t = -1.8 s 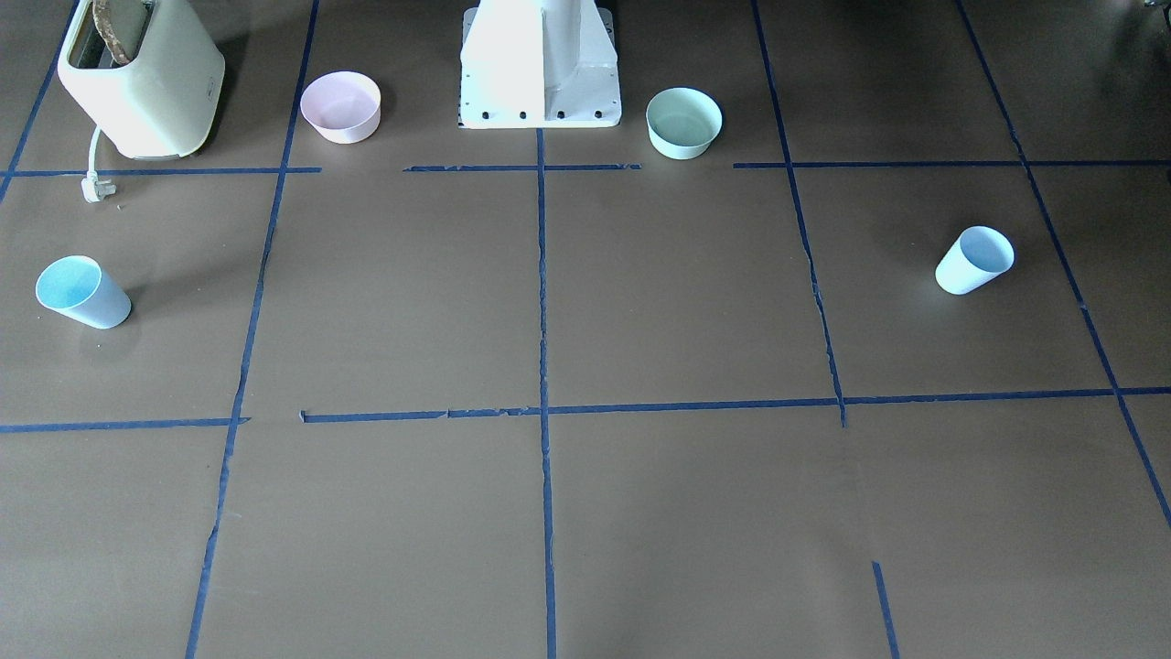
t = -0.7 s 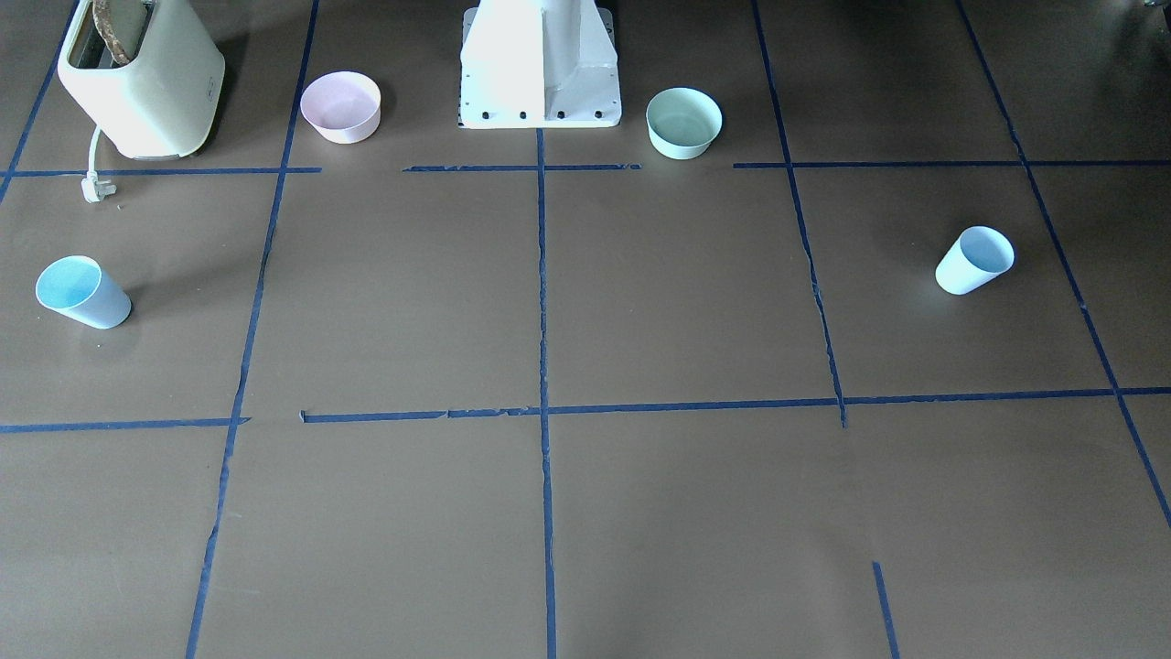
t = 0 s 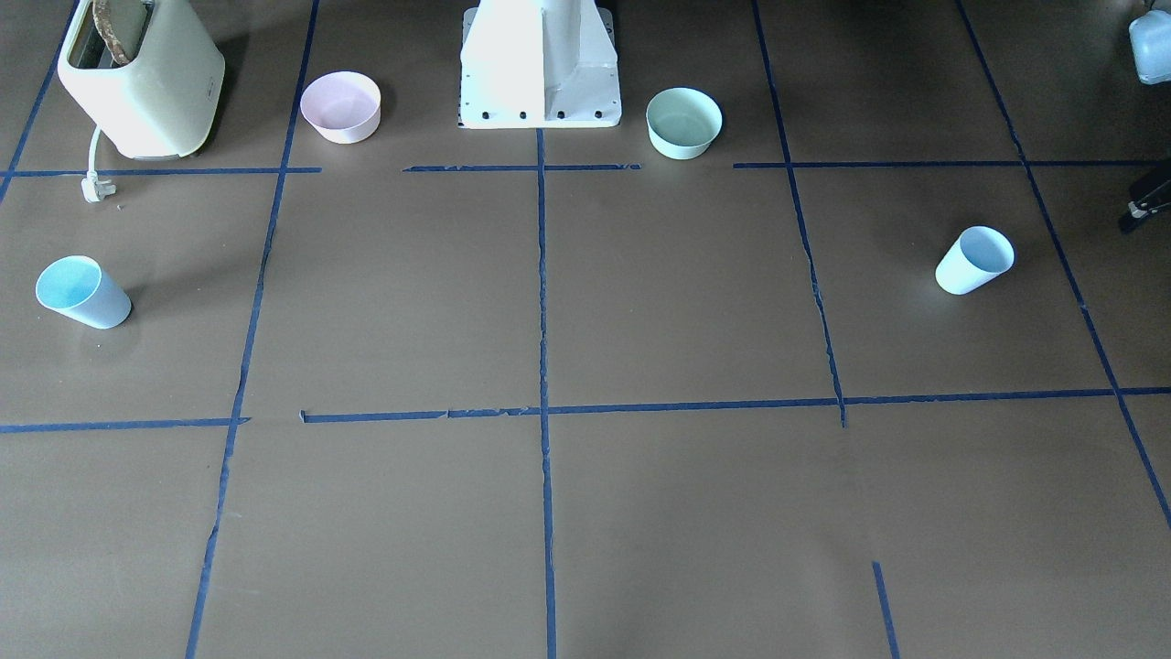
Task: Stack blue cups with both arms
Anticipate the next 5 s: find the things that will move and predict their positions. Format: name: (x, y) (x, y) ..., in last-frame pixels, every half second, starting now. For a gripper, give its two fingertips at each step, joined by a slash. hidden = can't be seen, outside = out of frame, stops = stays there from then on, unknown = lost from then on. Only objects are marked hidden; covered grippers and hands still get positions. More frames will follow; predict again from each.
light blue cup: (973, 260) (973, 260) (973, 260) (973, 259) (973, 258) (928, 260) (812, 267) (632, 277) (595, 281) (558, 285) (542, 287)
robot's left gripper: outside/(1121, 231) (1082, 258)/(1023, 255) (1041, 259)/(984, 257) (1021, 259)/(973, 258) (990, 261)/(985, 261) (956, 254)/(954, 254) (846, 278)/(844, 278) (657, 280)/(655, 279) (567, 287)/(565, 286) (570, 284)/(553, 283) (627, 269)/(559, 261)

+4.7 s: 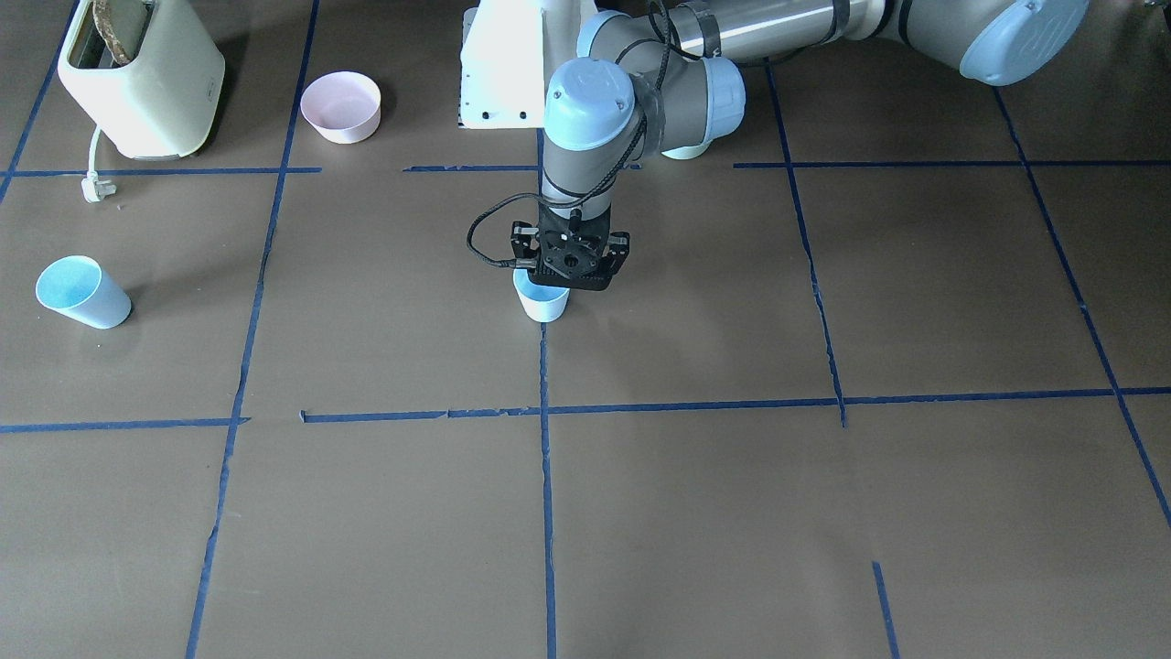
light blue cup: (82, 291) (82, 291) (82, 291) (82, 291) (82, 291) (82, 291) (82, 291) (81, 291) (78, 290) (167, 285) (299, 278)
robot's left gripper: (584, 281)/(542, 277) (686, 264)/(616, 253) (952, 287)/(879, 265) outside/(1131, 230) outside/(1168, 183) outside/(1162, 175) stops
robot's right gripper: outside outside outside outside outside outside (55, 291)/outside (81, 291)/(17, 300) (68, 298)/(53, 300) (82, 304)/(80, 305) (225, 310)/(222, 310)

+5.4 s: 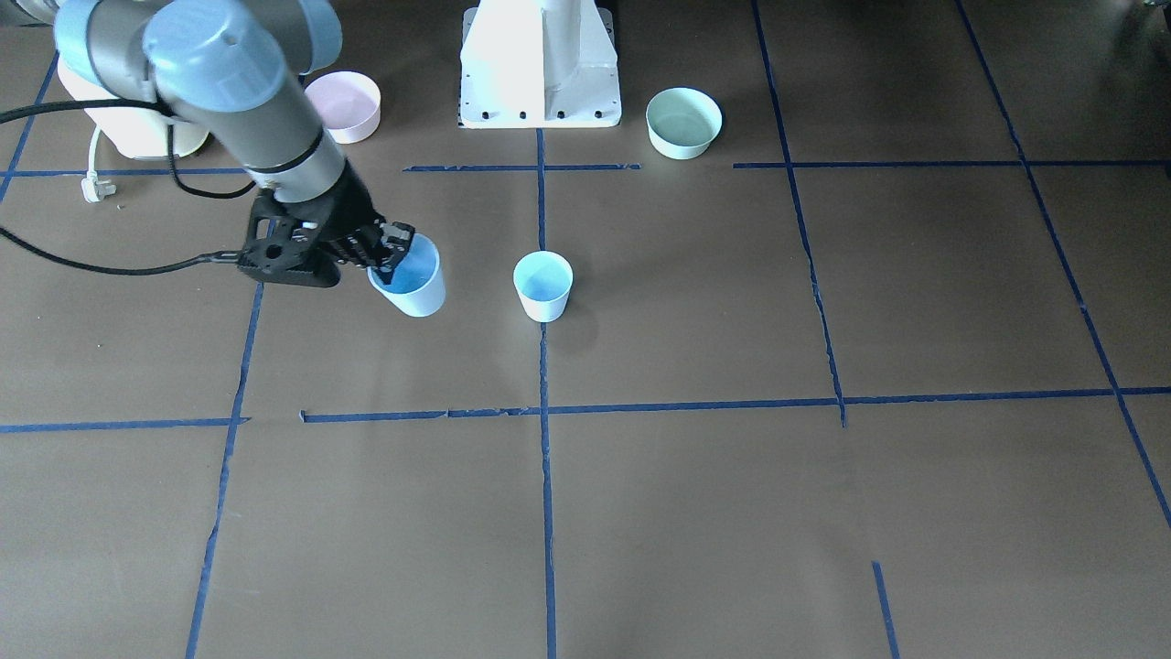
light blue cup: (408, 273) (515, 243) (532, 246) (538, 252) (542, 264) (542, 282) stops
robot's right gripper: (381, 282)/(378, 281) (499, 244)/(497, 244) (528, 253)/(525, 253) (521, 256)/(518, 256) (525, 255)/(515, 253) (544, 258)/(485, 248) (408, 318)/(334, 315) (116, 330)/(32, 344) outside outside outside

